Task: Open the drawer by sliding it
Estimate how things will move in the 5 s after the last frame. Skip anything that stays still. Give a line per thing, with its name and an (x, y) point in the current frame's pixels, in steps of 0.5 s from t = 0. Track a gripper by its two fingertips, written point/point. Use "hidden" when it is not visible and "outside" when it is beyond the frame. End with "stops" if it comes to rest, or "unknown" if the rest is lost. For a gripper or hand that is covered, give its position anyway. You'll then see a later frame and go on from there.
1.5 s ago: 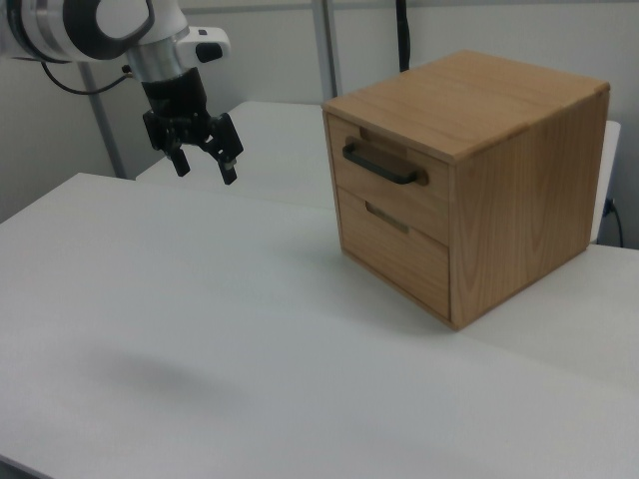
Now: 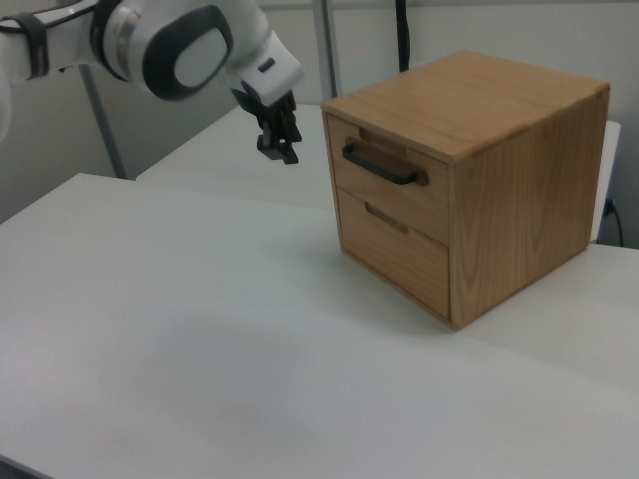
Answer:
wooden drawer with black handle: (439, 157) (439, 157) (439, 157) (439, 157) (436, 158) (430, 161) (401, 176) (375, 190) (354, 201) (333, 211) (329, 214)
gripper: (292, 163)/(295, 140) (342, 173)/(349, 156) (362, 170)/(370, 153) (376, 182)/(383, 164) (373, 177)/(378, 165) (366, 178)/(370, 168) (323, 198)/(327, 188) (278, 219)/(282, 211) (244, 235)/(249, 227) (217, 214)/(231, 174) (194, 178)/(196, 134)

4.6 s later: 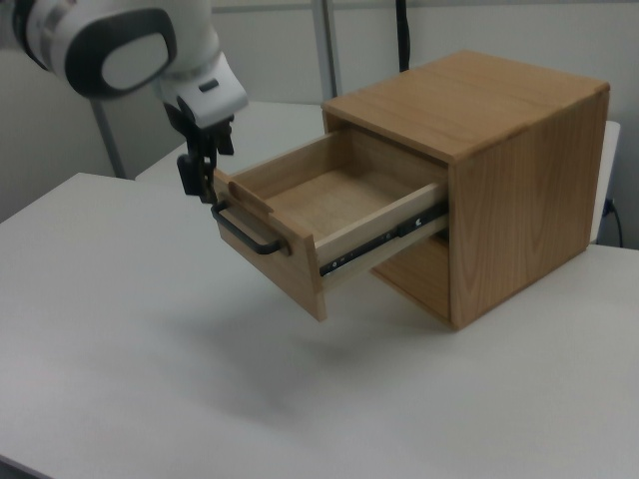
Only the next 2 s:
gripper: (214, 203)/(229, 158) (188, 178)/(183, 135) (191, 193)/(161, 172) (227, 194)/(188, 186) (237, 180)/(194, 174)

